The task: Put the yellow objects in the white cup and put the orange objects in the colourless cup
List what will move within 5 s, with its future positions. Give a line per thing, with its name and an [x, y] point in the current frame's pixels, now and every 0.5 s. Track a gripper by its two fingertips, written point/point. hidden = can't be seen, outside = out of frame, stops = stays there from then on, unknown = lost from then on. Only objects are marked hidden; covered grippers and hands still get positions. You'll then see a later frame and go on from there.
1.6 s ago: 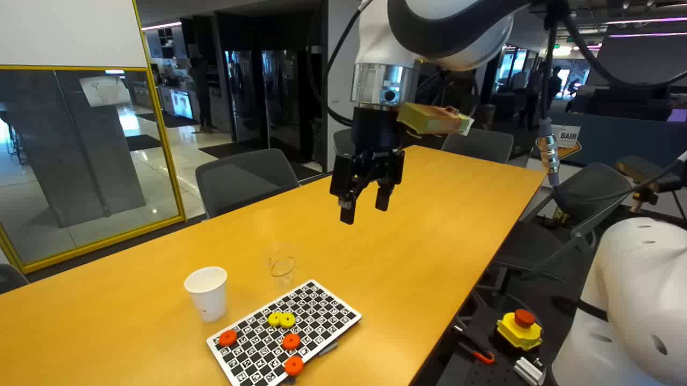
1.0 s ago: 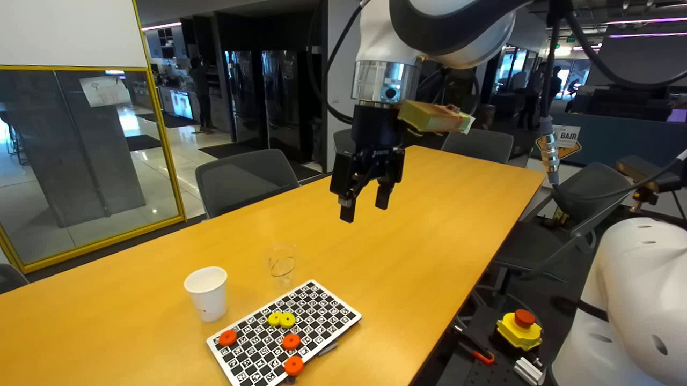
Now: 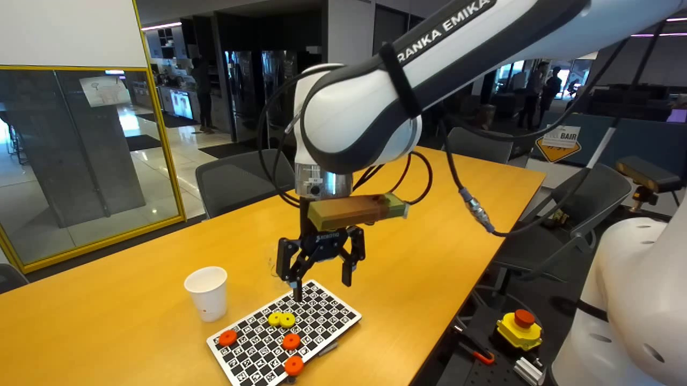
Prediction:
orange disc: [291, 342] [291, 342] [291, 342] [291, 342] [291, 342] [291, 342] [291, 342] [290, 334] [289, 325] [283, 291] [279, 251]
gripper: [345, 283]/[301, 297] [326, 321]/[280, 340] [317, 327]/[274, 349] [307, 325]/[267, 342] [311, 328]/[272, 344] [310, 330]/[272, 345] [310, 331]/[275, 345] [300, 335]/[283, 342] [299, 331]/[282, 338] [291, 287]/[273, 292] [287, 242]/[270, 245]

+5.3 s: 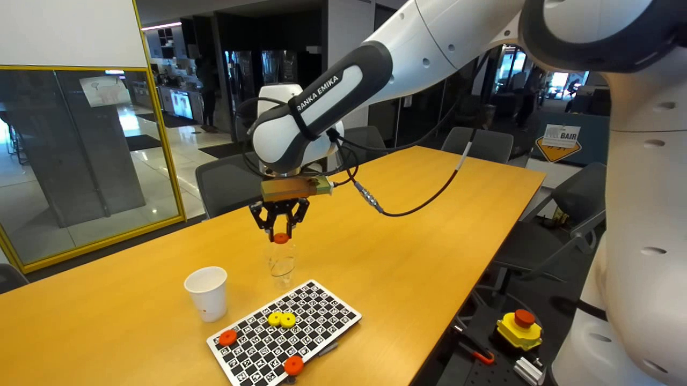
orange disc: [280, 238] [279, 249] [278, 260] [281, 275] [283, 282] [283, 282] hidden hidden hidden hidden hidden
gripper: [289, 236]/[273, 239] [286, 243]/[272, 246] [285, 246]/[269, 250] [291, 239]/[260, 247] [296, 245]/[261, 256] [297, 281]/[261, 298] [306, 297]/[273, 317] [309, 301]/[279, 324] [303, 304]/[274, 327] stops

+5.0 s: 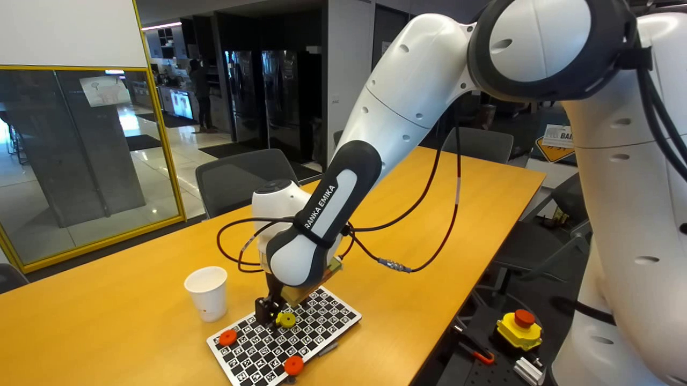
yellow disc: [288, 320] [288, 320] [291, 320] [276, 301] [255, 291] [232, 284] [210, 277] hidden hidden hidden hidden
gripper: [302, 306]/[275, 329] [295, 313]/[279, 327] [294, 314]/[282, 325] [284, 295]/[270, 307] [240, 277]/[224, 289] [216, 272]/[201, 283] [212, 270]/[199, 281] [213, 268]/[197, 281] [218, 256]/[188, 280] [229, 266]/[196, 294] [264, 283]/[231, 311]

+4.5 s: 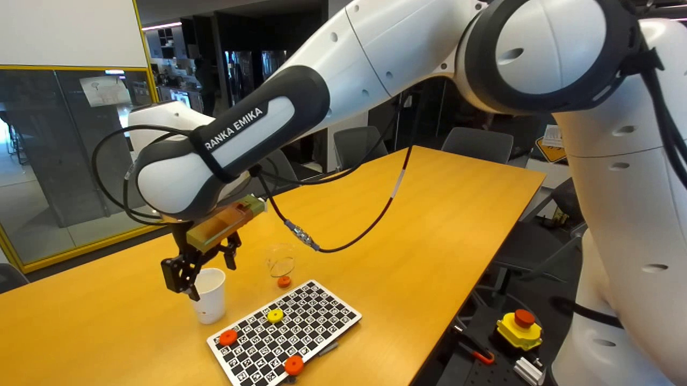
yellow disc: [275, 315] [275, 315] [275, 315] [275, 315] [275, 315] [275, 315] [275, 315] [273, 315] [251, 302] [232, 280] hidden
gripper: [231, 268]/[198, 296] [266, 284]/[233, 312] [285, 293]/[255, 316] [290, 303]/[260, 323] [289, 308]/[259, 328] [289, 306]/[259, 325] [286, 309]/[265, 322] [281, 311]/[267, 319] [258, 300]/[242, 309] [238, 273]/[221, 283] [230, 269]/[214, 277]

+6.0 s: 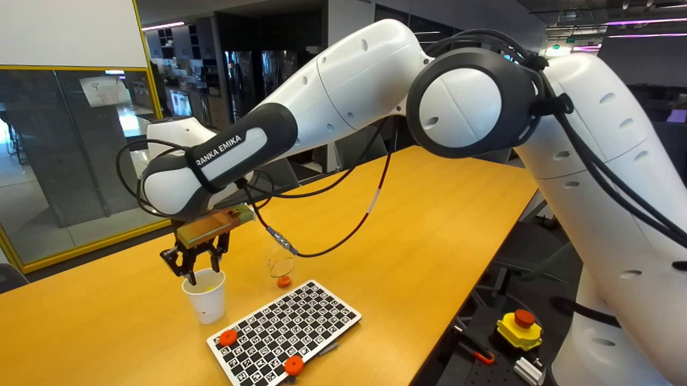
orange disc: [228, 338] [228, 338] [228, 338] [228, 338] [228, 338] [228, 338] [228, 338] [228, 338] [235, 324] [245, 307] [254, 290]
gripper: [216, 270]/[195, 281] [216, 263]/[179, 284] [223, 285]/[181, 312] [241, 317]/[201, 347] [254, 319]/[218, 346] [253, 322]/[218, 347] [246, 322]/[210, 346] [243, 326]/[213, 346] [236, 329]/[219, 339] [240, 321]/[224, 331] [259, 287]/[243, 295]

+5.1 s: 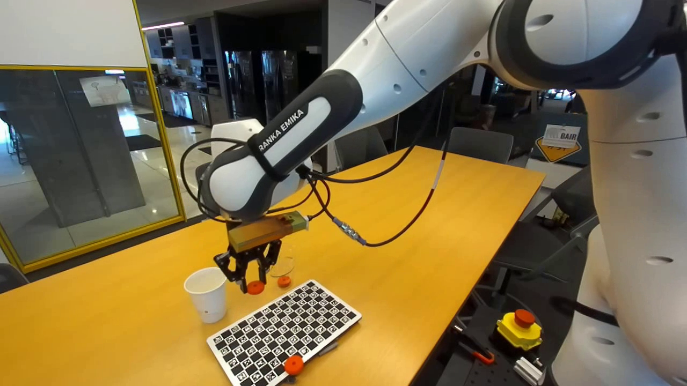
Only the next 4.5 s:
orange disc: [255, 287] [270, 264] [275, 254] [274, 252] [277, 269] [279, 282] [279, 282] hidden hidden hidden
gripper: [262, 282]/[246, 290] [282, 255]/[268, 260] [282, 250]/[268, 255] [281, 250]/[267, 255] [284, 246]/[269, 251] [291, 239]/[261, 250] [299, 267]/[264, 284] [304, 316]/[262, 341] [315, 339]/[275, 365] [316, 346]/[276, 369]

